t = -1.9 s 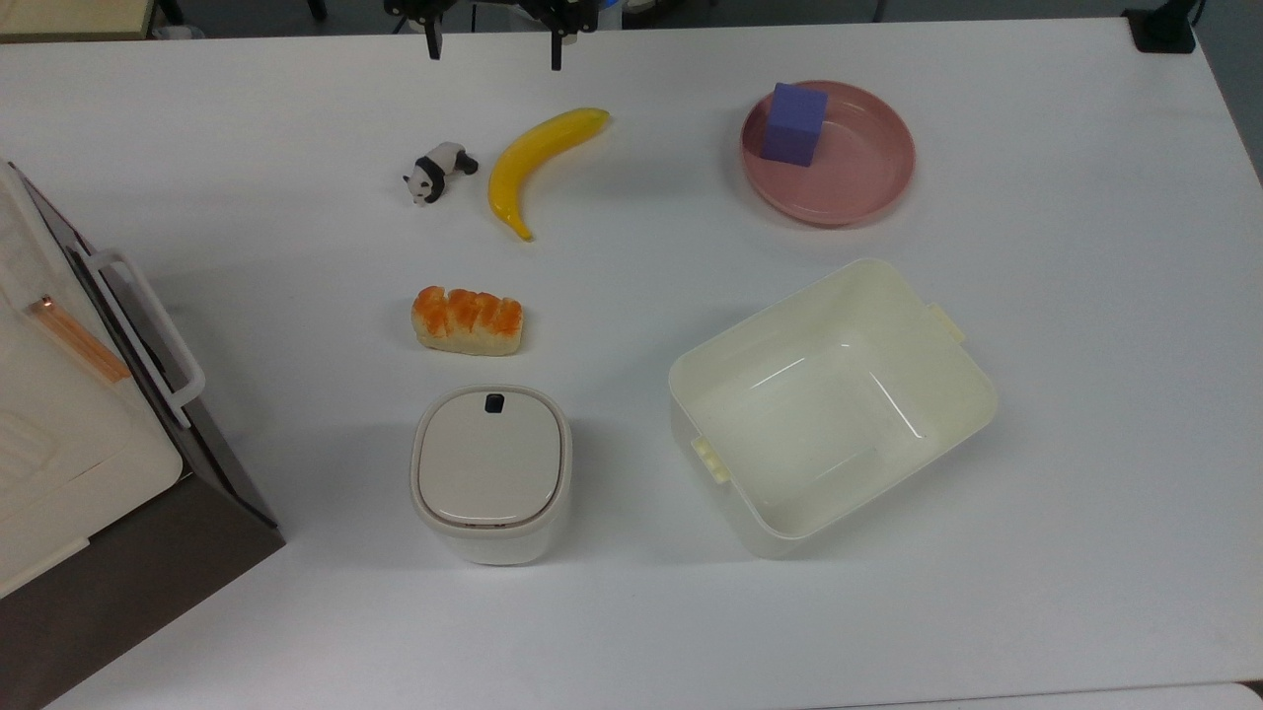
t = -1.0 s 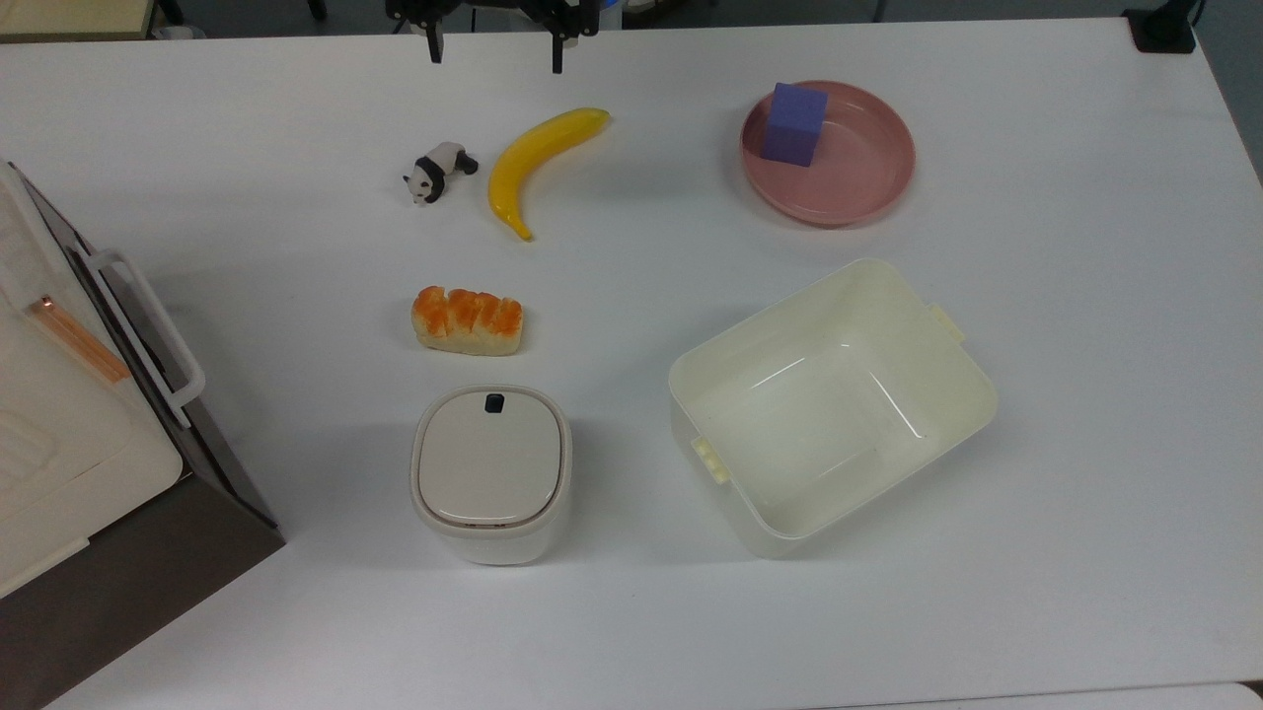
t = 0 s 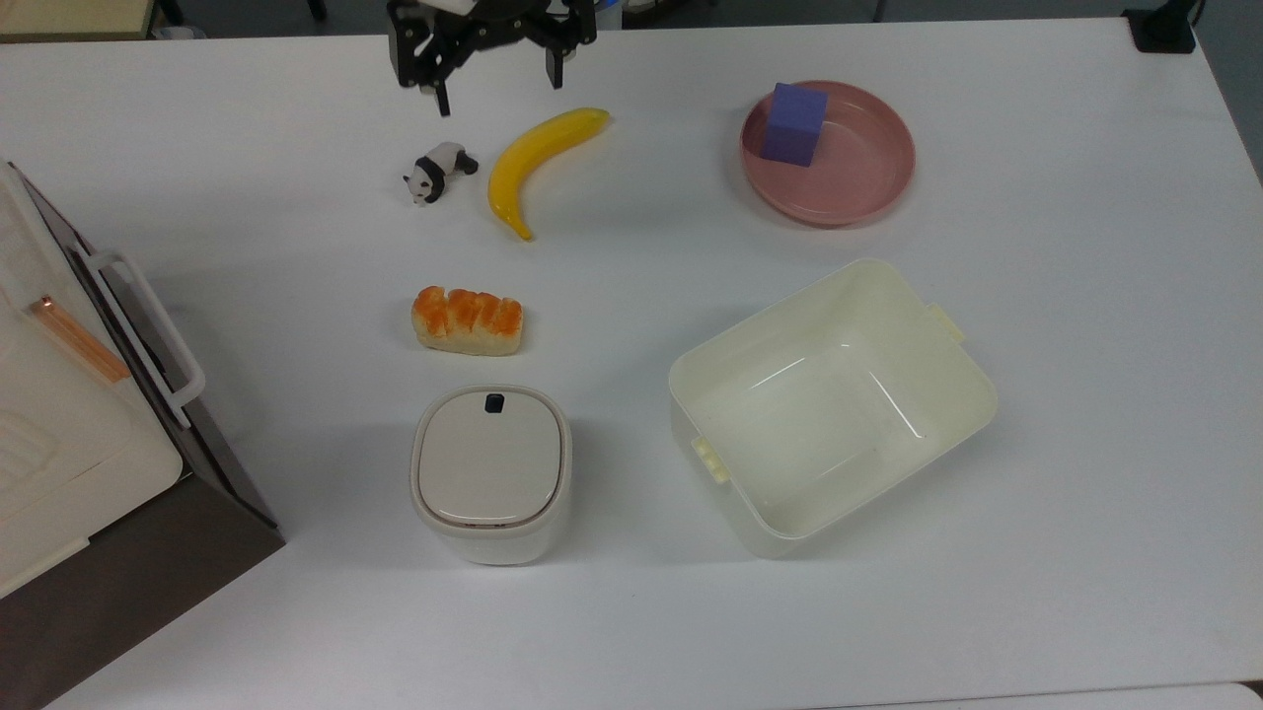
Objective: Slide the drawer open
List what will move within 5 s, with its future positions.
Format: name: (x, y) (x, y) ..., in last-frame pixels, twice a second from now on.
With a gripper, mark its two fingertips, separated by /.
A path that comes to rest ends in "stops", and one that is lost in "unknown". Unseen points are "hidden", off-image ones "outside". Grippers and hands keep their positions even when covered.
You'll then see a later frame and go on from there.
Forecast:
wooden drawer with white handle: (114, 367) (114, 367) (114, 367) (114, 367) (114, 367) (114, 367) (114, 367) (115, 366) (116, 365) (120, 361) (134, 348)
gripper: (445, 107)/(548, 84) (393, 202)/(490, 176) (289, 234)/(387, 205) (186, 258)/(290, 236) (121, 289)/(227, 271) (135, 311)/(228, 293) (141, 321)/(212, 305) (153, 331)/(199, 320) (159, 332)/(174, 328) (160, 332)/(176, 329) (185, 320)/(201, 317)

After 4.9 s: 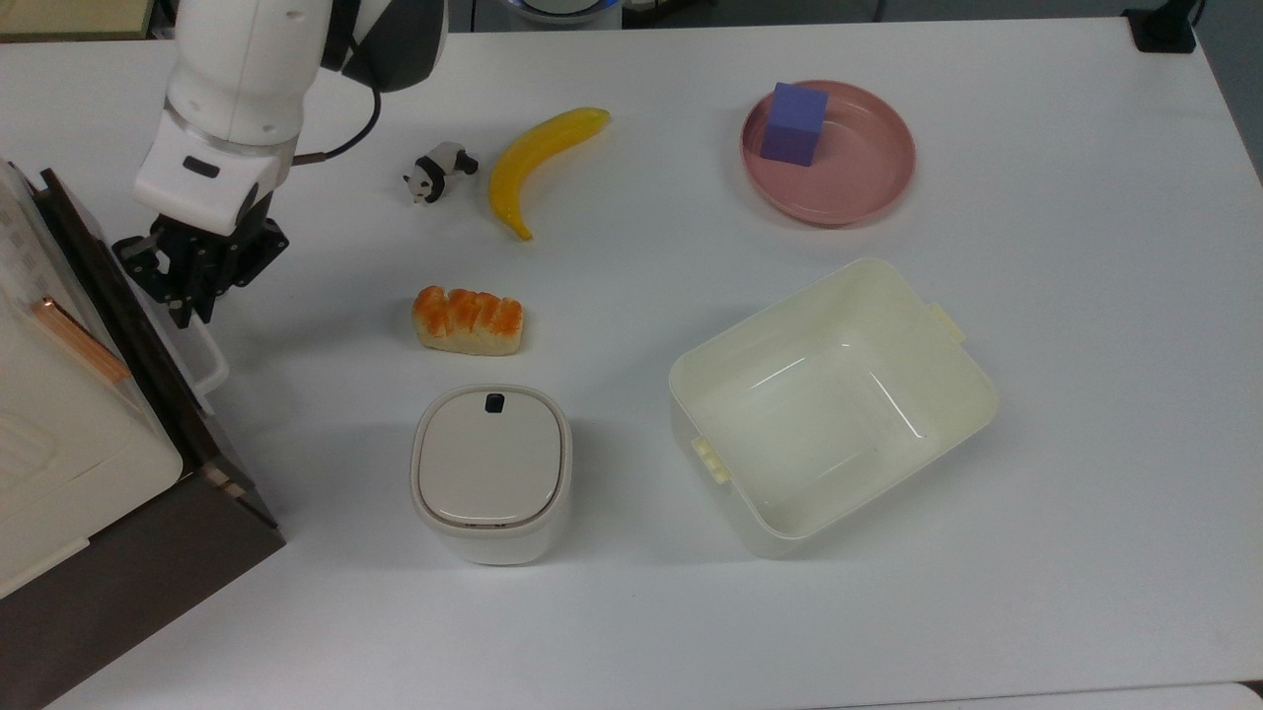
wooden drawer with white handle: (130, 351) (152, 335) (176, 324) (191, 318) (192, 317) (186, 315) (174, 312) stops
gripper: (180, 323)/(195, 320) (212, 303)/(227, 301) (254, 287)/(269, 285) (280, 281)/(294, 279) (279, 279)/(292, 276) (275, 278)/(288, 274) (256, 269)/(269, 265) (245, 264)/(258, 260) (246, 264)/(260, 261) (232, 258)/(304, 245) (366, 199)/(468, 182)

